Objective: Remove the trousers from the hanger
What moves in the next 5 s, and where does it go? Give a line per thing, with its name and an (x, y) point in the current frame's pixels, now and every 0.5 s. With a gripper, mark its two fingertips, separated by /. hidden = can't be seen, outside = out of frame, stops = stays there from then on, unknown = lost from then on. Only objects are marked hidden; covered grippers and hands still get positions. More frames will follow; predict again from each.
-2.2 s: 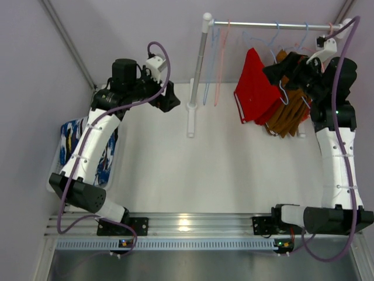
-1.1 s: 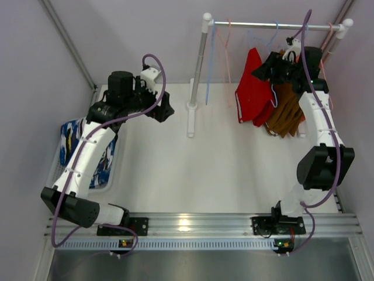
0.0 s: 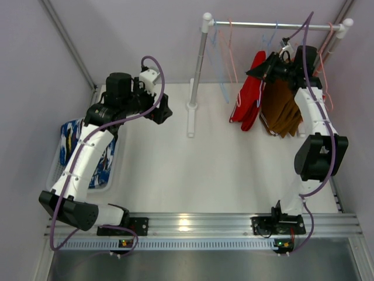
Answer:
red trousers: (250, 94) (249, 98) (250, 100) (252, 98) (264, 106) (269, 112) (267, 113) (268, 108) (271, 101) (265, 107) (254, 117)
light blue wire hanger: (264, 63) (264, 62) (265, 60) (268, 58) (278, 70) (282, 78) (282, 76) (282, 72) (283, 69) (284, 76) (286, 88)
robot's left gripper: (155, 101)/(172, 113) (155, 101)/(172, 113) (155, 100)/(172, 112) (152, 95)/(171, 107) (172, 101)/(189, 120) (229, 117)/(246, 140) (242, 116)/(256, 130) (250, 109)/(264, 120) (259, 99)/(265, 104) (247, 105)/(249, 106) (245, 110)/(247, 112)
robot's right gripper: (247, 73)/(247, 73) (248, 67)/(248, 67) (250, 57)/(250, 57) (251, 51)/(251, 51) (257, 70)/(257, 70) (262, 78)/(262, 78) (262, 73)/(262, 73) (262, 67)/(262, 67) (262, 66)/(262, 66) (272, 69)/(272, 69) (275, 84)/(275, 84)

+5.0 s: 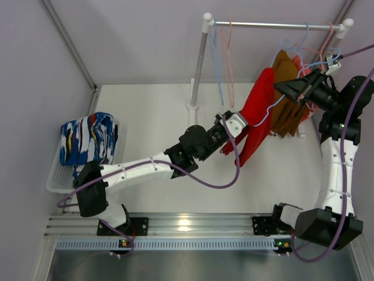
red trousers: (254, 117) (268, 110) (280, 60) (234, 57) (164, 60) (48, 101) (42, 167) (63, 171) (79, 156) (84, 144) (85, 144)
light blue wire hanger: (286, 88) (288, 97) (290, 108) (286, 104) (279, 97) (264, 89) (249, 84) (247, 84) (247, 85) (247, 85) (255, 85)
robot's left gripper: (245, 110)/(247, 112) (263, 97)/(265, 99) (263, 38)/(266, 40) (238, 29)/(241, 31) (124, 20)/(127, 21) (22, 81)/(25, 80) (13, 163)/(15, 161) (53, 158)/(55, 157) (73, 120)/(75, 119) (83, 119)/(98, 115) (77, 97)/(103, 95)
robot's right gripper: (275, 84)/(275, 84) (278, 98)/(278, 98) (279, 110)/(279, 110) (275, 109)/(275, 109) (269, 97)/(269, 97) (252, 92)/(252, 92) (240, 86)/(240, 86) (238, 88)/(238, 88) (239, 89)/(239, 89) (240, 90)/(240, 90) (247, 90)/(247, 90)

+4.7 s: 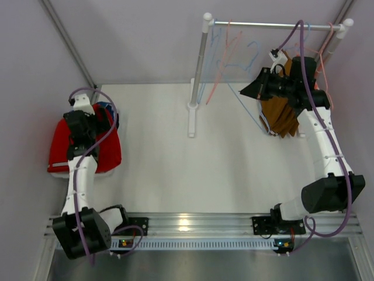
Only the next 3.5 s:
light blue wire hanger: (248, 86) (261, 84) (267, 75) (262, 59) (249, 57) (243, 61) stops
robot's left gripper: (83, 124)/(105, 119) (83, 92)/(108, 93) (96, 92)/(119, 93) (110, 87)/(132, 88) (108, 91)/(131, 91) (112, 93)/(134, 93) (134, 104)/(154, 106) (144, 105)/(164, 110)
robot's right gripper: (241, 92)/(241, 92) (253, 85)/(253, 85) (262, 76)/(262, 76) (255, 61)/(255, 61) (243, 61)/(243, 61) (234, 74)/(240, 74) (238, 84)/(258, 82) (252, 106)/(273, 103)

